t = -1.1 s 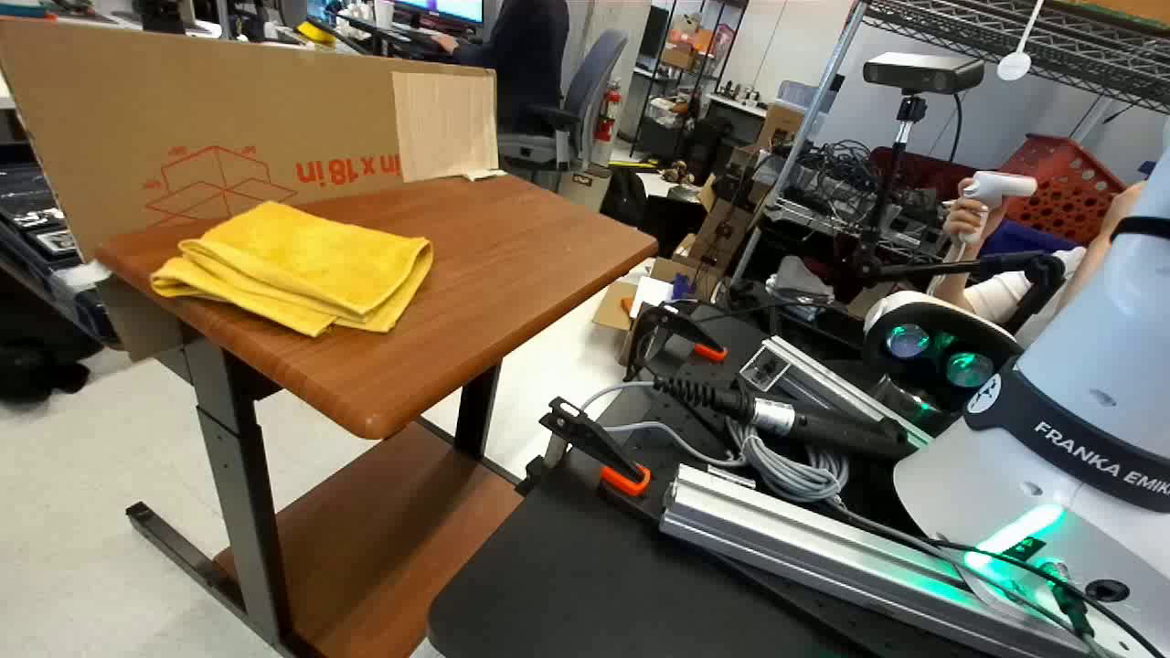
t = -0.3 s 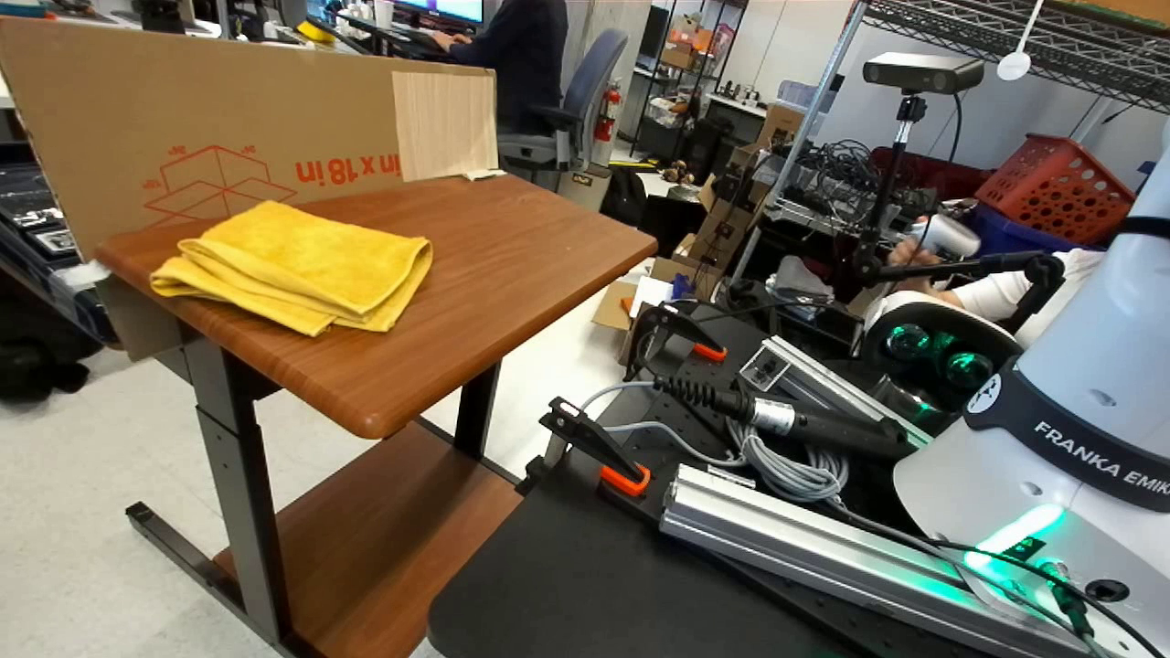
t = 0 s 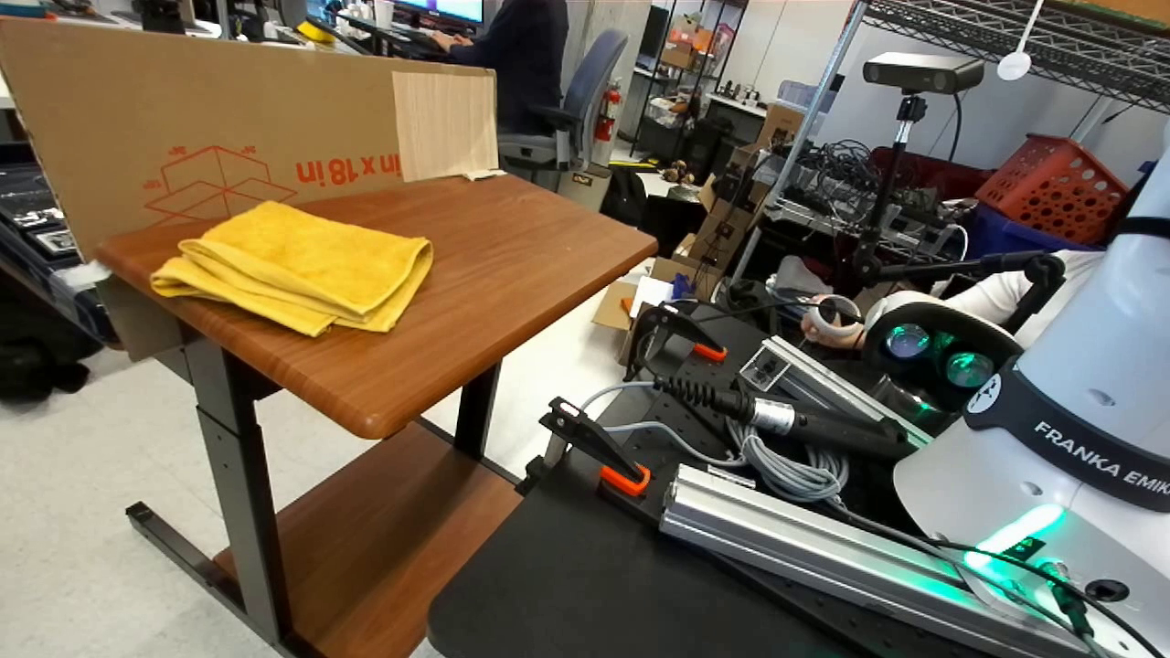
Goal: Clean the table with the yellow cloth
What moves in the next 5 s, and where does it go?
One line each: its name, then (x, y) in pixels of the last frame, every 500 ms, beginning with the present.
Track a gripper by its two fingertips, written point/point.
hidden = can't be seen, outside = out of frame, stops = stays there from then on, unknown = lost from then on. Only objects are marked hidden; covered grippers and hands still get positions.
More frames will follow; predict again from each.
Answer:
yellow cloth: (298, 267) (298, 267) (298, 267) (300, 263) (303, 255) (397, 230) (456, 215) (470, 211) (484, 206) (507, 228) (549, 237)
gripper: outside (431, 118)/(323, 83) (422, 141)/(319, 111) (389, 227)/(291, 210) (368, 269)/(286, 254) (434, 242)/(372, 225) (526, 236)/(486, 217) (546, 228)/(524, 209) (512, 225)/(492, 204) (526, 253)/(485, 233) (576, 256)/(535, 240)

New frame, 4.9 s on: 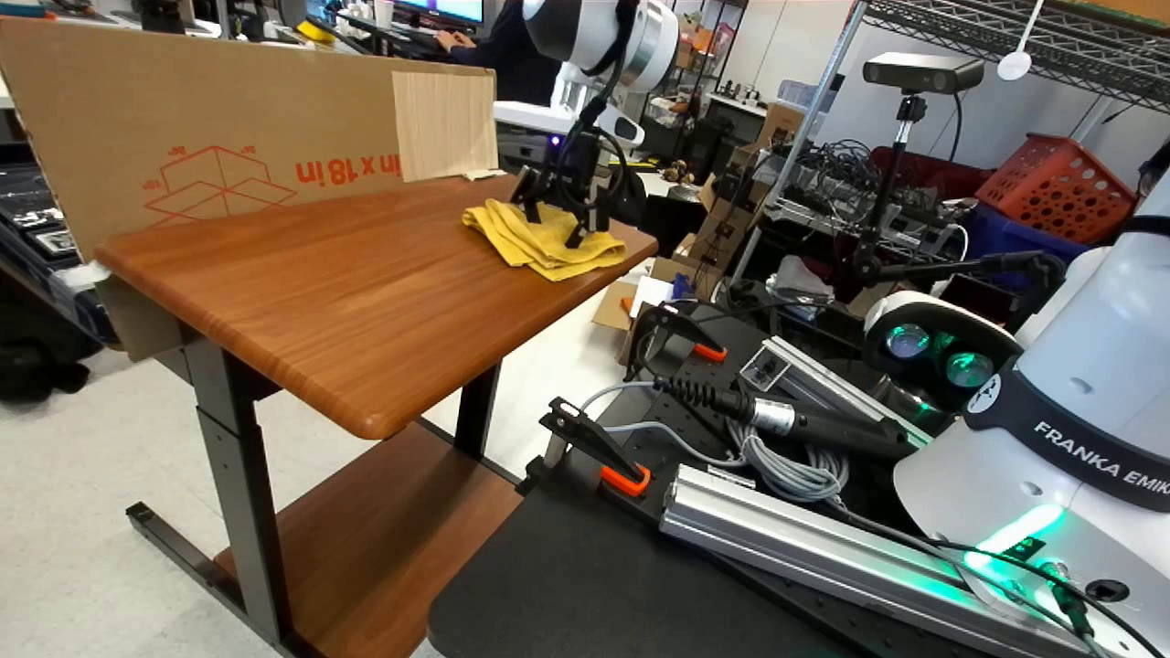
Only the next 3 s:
yellow cloth: (543, 238) (577, 231) (517, 241) (431, 252) (345, 262) (414, 224) (509, 210)
gripper: (570, 257)/(528, 241) (601, 251)/(566, 236) (545, 262)/(501, 245) (432, 312)/(357, 294) (382, 305)/(299, 283) (465, 236)/(412, 210) (554, 223)/(521, 200)

